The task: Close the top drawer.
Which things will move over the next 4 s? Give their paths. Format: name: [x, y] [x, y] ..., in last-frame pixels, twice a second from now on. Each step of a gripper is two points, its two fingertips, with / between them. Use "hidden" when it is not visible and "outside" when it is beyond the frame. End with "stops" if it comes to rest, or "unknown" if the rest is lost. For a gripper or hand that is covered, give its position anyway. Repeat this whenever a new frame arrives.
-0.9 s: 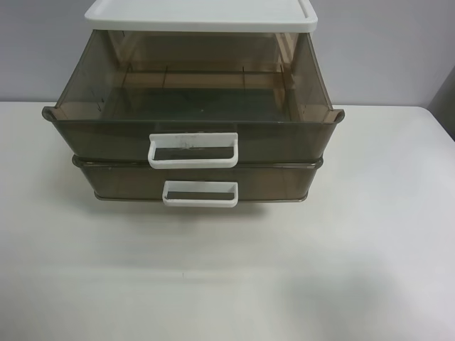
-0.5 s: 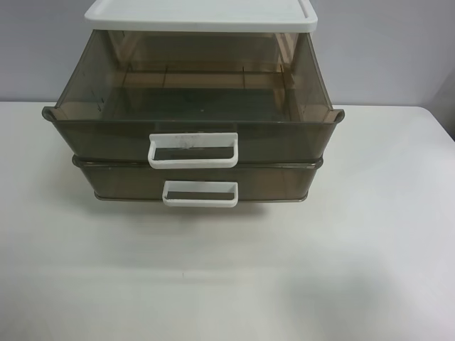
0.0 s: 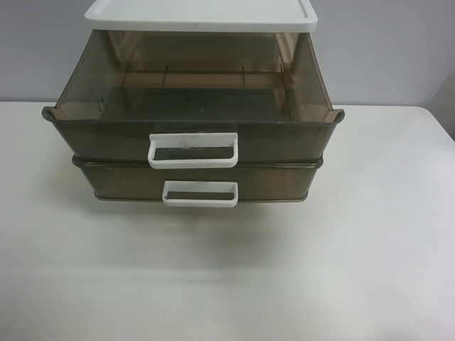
smoky translucent drawer with white handle: [196, 98] [196, 98] [196, 97] [196, 96] [198, 84] [201, 65] [202, 56] [202, 51] [202, 51]
black robot gripper: outside [229, 104]/[242, 119] [185, 177]/[202, 188] [142, 250]/[162, 258] [140, 238]/[159, 246] [154, 160]/[171, 170] [148, 116]/[163, 126] [151, 88]/[165, 96] [158, 82]/[171, 87]

